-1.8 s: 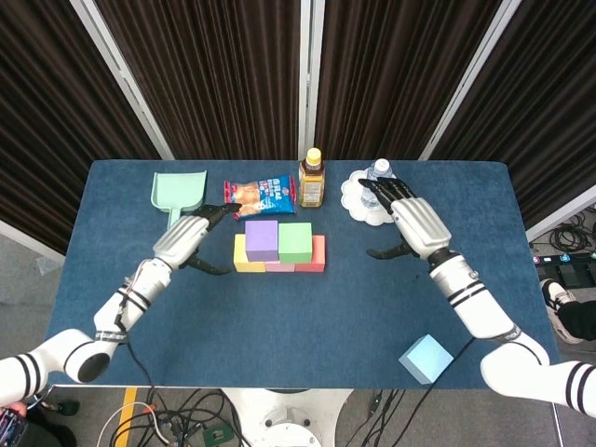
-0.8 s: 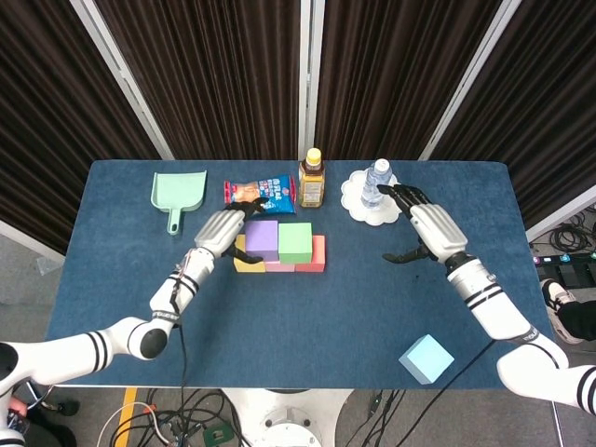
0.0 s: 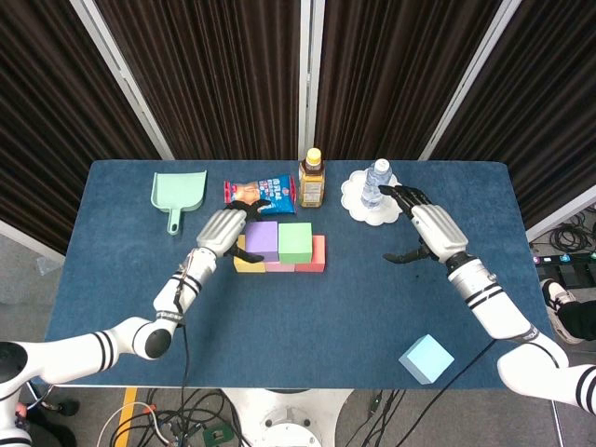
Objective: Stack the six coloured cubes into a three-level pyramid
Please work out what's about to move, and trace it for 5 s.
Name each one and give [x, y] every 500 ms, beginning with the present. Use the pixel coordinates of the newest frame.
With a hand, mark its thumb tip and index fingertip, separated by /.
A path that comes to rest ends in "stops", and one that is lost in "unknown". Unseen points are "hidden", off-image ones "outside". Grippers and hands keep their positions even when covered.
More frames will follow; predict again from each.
left robot hand: [264, 258]/[271, 202] [265, 258]/[272, 202] [263, 258]/[270, 202] [263, 258]/[270, 201] [263, 257]/[272, 201] [262, 259]/[272, 203] [253, 264]/[262, 205] [210, 268]/[212, 202] [216, 270]/[219, 203] [223, 271]/[229, 202] [223, 272]/[229, 202]
right robot hand: [383, 255]/[378, 186] [383, 254]/[379, 185] [383, 255]/[379, 186] [383, 255]/[378, 186] [383, 254]/[379, 185] [382, 255]/[377, 186] [367, 265]/[356, 200] [321, 266]/[303, 205] [305, 261]/[289, 203] [299, 257]/[284, 201] [297, 255]/[282, 199]

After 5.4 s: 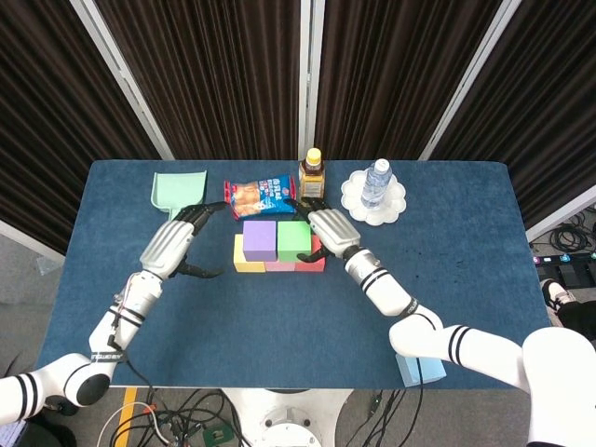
light blue cube: [420, 365] [420, 366] [419, 366] [419, 367] [419, 367] [419, 367] [419, 367] [419, 367] [417, 364] [382, 312] [335, 261]
left robot hand: [223, 272]/[229, 202] [223, 272]/[229, 203] [222, 272]/[228, 203] [223, 272]/[229, 203] [217, 275]/[219, 207] [219, 281]/[223, 216] [223, 281]/[227, 216] [227, 280]/[230, 214] [226, 277]/[229, 211] [216, 274]/[216, 209] [192, 276]/[192, 213]
right robot hand: [297, 255]/[283, 199] [297, 254]/[284, 197] [294, 256]/[281, 200] [298, 258]/[283, 201] [361, 256]/[354, 193] [405, 313]/[389, 248] [428, 360]/[403, 297] [431, 388]/[399, 328] [423, 383]/[392, 330] [387, 332]/[356, 278] [337, 281]/[308, 223]

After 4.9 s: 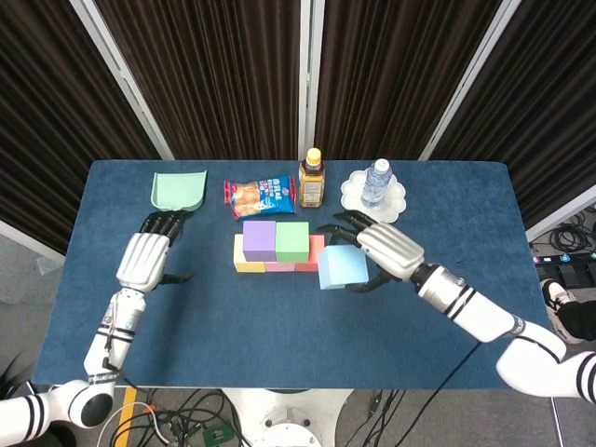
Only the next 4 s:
light blue cube: [343, 266] [304, 242] [278, 226] stops
left robot hand: [193, 275]/[194, 212] [188, 279]/[186, 217] [184, 281]/[180, 220] [184, 281]/[179, 220] [184, 281]/[179, 220] [184, 281]/[178, 220] [183, 281]/[177, 220] [180, 280]/[175, 219] [144, 275]/[131, 216]
right robot hand: [346, 286]/[317, 228] [304, 259]/[276, 205] [277, 243]/[250, 191] [273, 243]/[246, 192] [273, 243]/[247, 192] [274, 243]/[248, 192] [274, 244]/[248, 190] [277, 243]/[250, 186] [322, 238]/[304, 173]

